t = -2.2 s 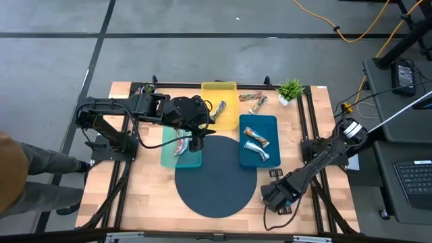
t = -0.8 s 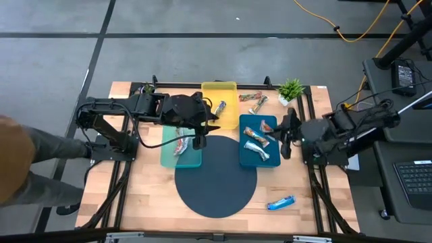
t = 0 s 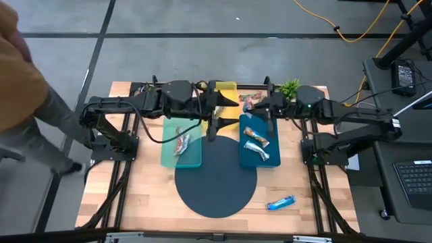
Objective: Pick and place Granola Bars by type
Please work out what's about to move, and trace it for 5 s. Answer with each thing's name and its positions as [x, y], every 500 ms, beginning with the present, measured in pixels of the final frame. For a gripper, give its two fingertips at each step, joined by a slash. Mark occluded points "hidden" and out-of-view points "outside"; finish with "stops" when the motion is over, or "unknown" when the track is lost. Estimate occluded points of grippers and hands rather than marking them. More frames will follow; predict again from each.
blue and pink granola bar: [248, 107] [235, 106] [225, 106] [232, 101] [233, 101] [233, 101] [233, 101] [229, 103] [207, 116] [190, 132] [184, 148]
robot's left gripper: [239, 106]/[239, 120] [238, 94]/[241, 113] [241, 94]/[243, 112] [239, 96]/[242, 113] [239, 96]/[242, 111] [239, 98]/[241, 106] [240, 102]/[240, 103] [236, 100]/[236, 101] [205, 116]/[205, 118] [194, 130]/[194, 131] [193, 144]/[193, 144]
robot's right gripper: [245, 109]/[245, 108] [233, 111]/[233, 110] [224, 111]/[223, 109] [229, 105]/[229, 104] [230, 104]/[230, 102] [230, 104]/[230, 102] [230, 108]/[230, 103] [244, 112]/[242, 97] [275, 108]/[277, 97] stops

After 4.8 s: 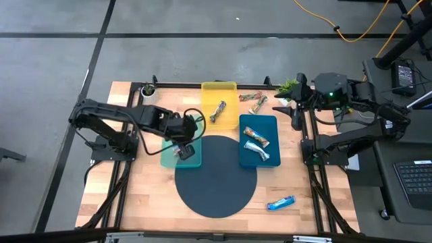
blue and pink granola bar: [185, 146] [184, 152] [183, 155] [183, 157] stops
robot's left gripper: [191, 140]/[192, 141] [190, 148]/[191, 149] [189, 153]/[189, 154] [188, 154]/[188, 155] [189, 156]/[190, 157] [190, 154]/[190, 158] [185, 148]/[185, 156] [189, 135]/[190, 144] [192, 122]/[195, 131] [197, 125]/[198, 134] [197, 131]/[198, 139]
robot's right gripper: [273, 109]/[275, 98] [273, 109]/[274, 98] [273, 109]/[274, 98] [273, 109]/[274, 98] [273, 109]/[274, 98] [273, 109]/[275, 99] [277, 115]/[280, 106] [284, 163]/[283, 153] [280, 198]/[280, 186] [271, 220]/[272, 201] [275, 217]/[278, 200]

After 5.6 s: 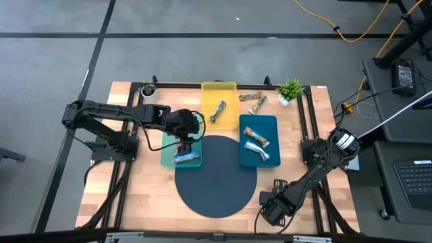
bright blue granola bar: hidden hidden [269, 182] [266, 184] [273, 195] [270, 188] [266, 173] [262, 154] [256, 136] [249, 121] [235, 102]
robot's left gripper: [197, 134]/[198, 141] [199, 134]/[199, 141] [200, 133]/[201, 140] [201, 133]/[201, 140] [201, 133]/[201, 140] [201, 133]/[201, 140] [201, 133]/[201, 140] [204, 132]/[204, 138] [206, 127]/[209, 132] [208, 123]/[211, 128] [208, 122]/[211, 127]
robot's right gripper: [275, 210]/[276, 200] [275, 209]/[275, 206] [263, 183]/[264, 181] [261, 182]/[261, 181] [272, 196]/[271, 195] [270, 193]/[270, 191] [263, 169]/[263, 167] [256, 153]/[257, 152] [253, 125]/[253, 124] [244, 120]/[244, 119] [230, 103]/[230, 102]

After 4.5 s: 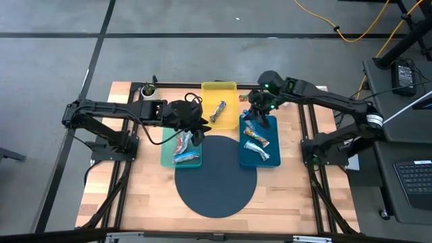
bright blue granola bar: [248, 119] [234, 100] [226, 95] [224, 101] [224, 107] stops
robot's right gripper: [244, 120]/[244, 119] [229, 101]/[229, 100] [222, 94]/[222, 93] [219, 103]/[219, 102] [220, 106]/[221, 104] [219, 105]/[221, 102] [225, 102]/[227, 99] [243, 96]/[245, 92] [263, 109]/[263, 104] [263, 105]/[262, 100] [258, 104]/[257, 98]

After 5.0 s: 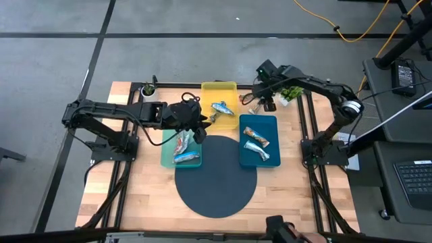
brown and white granola bar: [258, 105] [258, 105] [258, 105] [258, 105] [259, 102] [262, 94] [270, 89] [278, 98] [278, 111] [274, 124] [261, 138]
robot's right gripper: [258, 103]/[257, 97] [260, 104]/[258, 95] [260, 109]/[257, 102] [259, 111]/[257, 104] [258, 108]/[258, 106] [262, 95]/[262, 92] [269, 91]/[270, 89] [279, 104]/[280, 101] [287, 110]/[288, 108] [271, 129]/[272, 127] [260, 139]/[261, 137]

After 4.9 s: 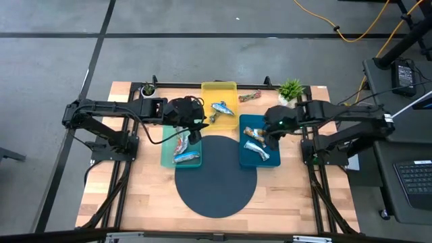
brown and white granola bar: [263, 134] [257, 151] [255, 155] [253, 158] stops
robot's left gripper: [206, 118]/[208, 125] [206, 119]/[208, 125] [209, 120]/[210, 127] [209, 124]/[210, 131] [209, 121]/[211, 127] [210, 108]/[212, 114] [234, 85]/[236, 90] [245, 77]/[247, 82] [250, 79]/[253, 87] [246, 75]/[246, 77] [229, 102]/[229, 102]
robot's right gripper: [264, 136]/[265, 134] [255, 155]/[257, 153] [256, 157]/[258, 156] [249, 159]/[255, 155] [252, 141]/[257, 136] [270, 111]/[276, 105] [284, 96]/[290, 90] [287, 91]/[292, 84] [280, 88]/[284, 82] [277, 79]/[281, 73] [269, 76]/[272, 70]

